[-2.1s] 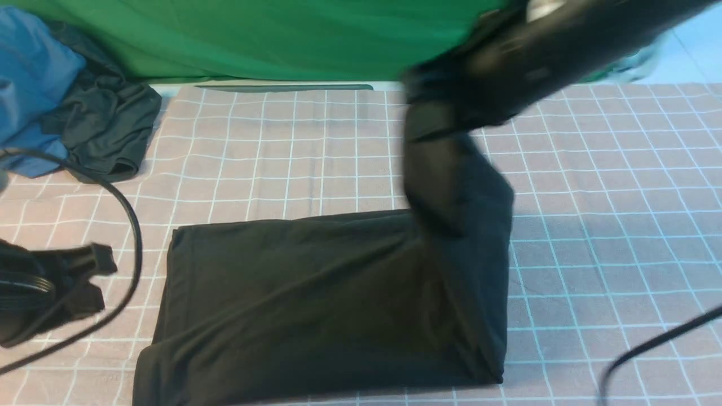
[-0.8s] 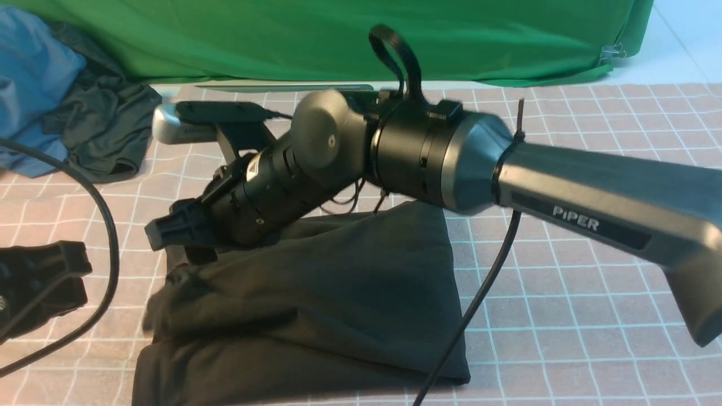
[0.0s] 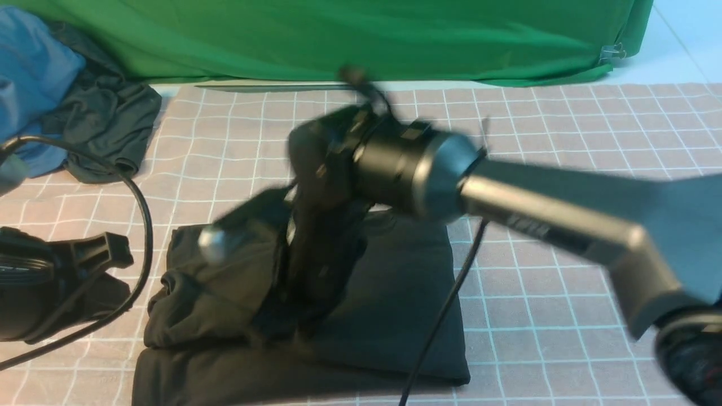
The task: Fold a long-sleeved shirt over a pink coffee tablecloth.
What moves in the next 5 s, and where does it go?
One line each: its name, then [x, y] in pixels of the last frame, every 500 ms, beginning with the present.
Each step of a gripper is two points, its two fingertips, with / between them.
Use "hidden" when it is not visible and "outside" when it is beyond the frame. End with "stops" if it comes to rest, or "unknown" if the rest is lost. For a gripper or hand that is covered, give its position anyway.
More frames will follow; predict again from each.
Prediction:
robot's left gripper: [118, 299]/[119, 298] [122, 293]/[123, 292] [259, 294]/[260, 293] [215, 369]/[217, 369] [193, 326]/[194, 326] [159, 365]/[160, 365] [233, 268]/[235, 267] [202, 286]/[204, 285] [325, 303]/[327, 303] [332, 344]/[333, 344] [301, 278]/[303, 278]
robot's right gripper: [296, 330]/[298, 327] [324, 276]/[326, 273] [445, 102]/[448, 100] [469, 152]/[472, 150] [467, 149]/[470, 147] [467, 148]/[470, 146] [465, 145]/[468, 142] [489, 144]/[492, 142] [505, 146]/[508, 144] [516, 149]/[533, 142] [421, 215]/[463, 207]

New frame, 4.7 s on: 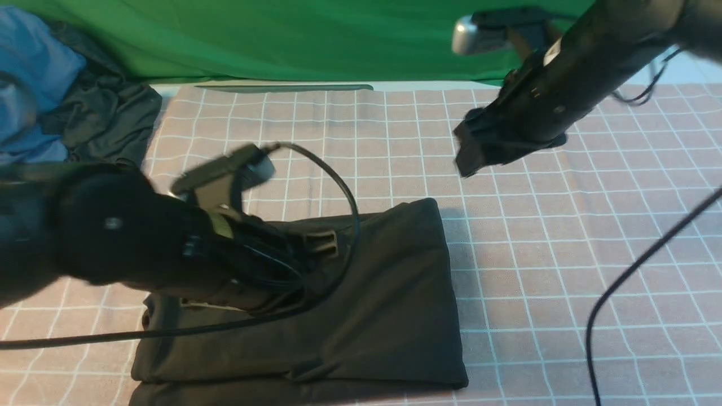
dark long-sleeved shirt: [305, 304] [305, 304] [353, 277] [384, 259] stops
robot's left gripper: [324, 295]/[325, 295] [296, 283]/[297, 282] [290, 283]/[291, 283] [290, 281]/[291, 280] [281, 287]/[282, 287] [245, 257]/[246, 257] [122, 263]/[123, 263] [112, 276]/[113, 276] [113, 283]/[115, 283] [77, 248]/[78, 248] [46, 341]/[47, 340]
robot's right gripper: [463, 164]/[500, 154] [406, 237]/[443, 229] [437, 206]/[446, 204] [487, 190]/[509, 186] [631, 31]/[635, 30] outside outside outside outside outside outside

